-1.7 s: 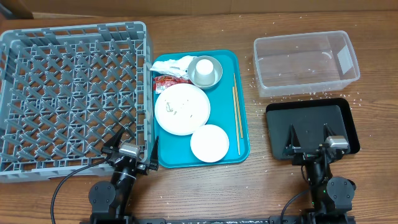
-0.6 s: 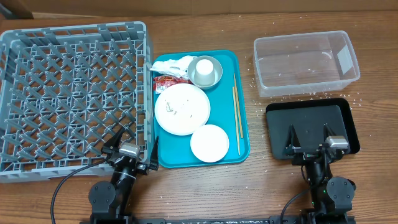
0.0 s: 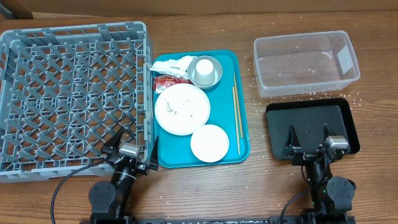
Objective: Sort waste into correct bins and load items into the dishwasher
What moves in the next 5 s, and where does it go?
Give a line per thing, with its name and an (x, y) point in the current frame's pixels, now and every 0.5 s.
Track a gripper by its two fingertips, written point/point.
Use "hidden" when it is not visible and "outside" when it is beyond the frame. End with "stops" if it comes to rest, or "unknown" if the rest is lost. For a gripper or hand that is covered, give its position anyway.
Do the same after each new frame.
robot's left gripper: (124, 128)/(156, 136) (120, 122)/(158, 137) (103, 88)/(144, 102) (131, 57)/(164, 68) (166, 60)/(196, 75) (178, 59)/(196, 66) (190, 43)/(215, 47) (201, 55)/(225, 60) (195, 62)/(218, 66) (198, 68)/(216, 69) (199, 62)/(216, 64)

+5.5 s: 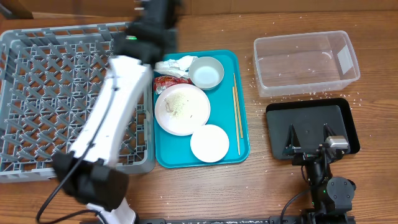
white cup: hidden (81, 69) (79, 80) stops
grey bowl: (206, 73) (206, 73) (206, 73) (206, 73) (206, 73) (206, 73) hidden hidden hidden (109, 32) (106, 35)
robot's left gripper: (141, 38)/(162, 36) (63, 62)/(82, 54) (55, 75)/(82, 62) (54, 56)/(81, 42) (166, 45)/(184, 45) (209, 65)/(228, 73) (212, 78)/(223, 83) (218, 75)/(218, 75) (203, 31)/(203, 31) (117, 18)/(117, 18) (107, 26)/(107, 26)

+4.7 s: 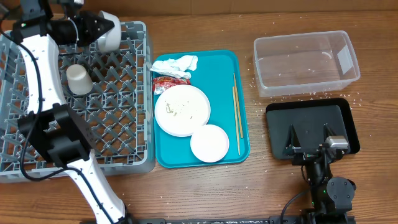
grey bowl: (109, 32) (104, 37) (101, 40) (108, 33) (107, 33) (107, 33) (107, 33) hidden hidden hidden (93, 35)
robot's left gripper: (113, 25)/(113, 25) (104, 29)/(104, 29) (93, 34)/(92, 30) (80, 41)/(79, 32) (81, 27)/(86, 19) (139, 21)/(161, 25) (115, 24)/(136, 26) (109, 31)/(127, 32) (119, 39)/(132, 40) (124, 32)/(124, 32) (103, 23)/(103, 23)

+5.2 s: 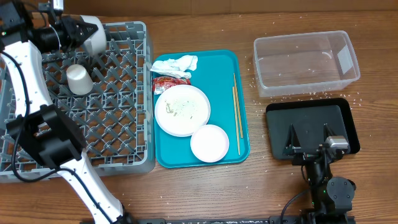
grey bowl: (93, 35) (94, 44) (95, 53) (94, 57) stops
robot's left gripper: (98, 28)/(98, 28) (110, 31)/(110, 31) (91, 54)/(96, 41) (45, 11)/outside outside outside outside outside outside outside outside

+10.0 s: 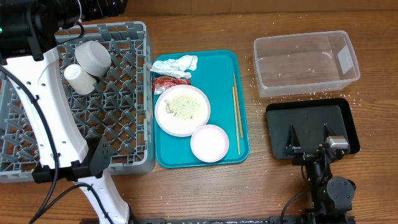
robot's left gripper: outside outside (133, 22)/(158, 9) (182, 38)/(214, 40) (191, 44)/(226, 51) (195, 53)/(228, 59) (195, 53)/(228, 59) (195, 53)/(228, 59) (195, 53)/(227, 59) (211, 63)/(237, 70) (192, 87)/(220, 91)

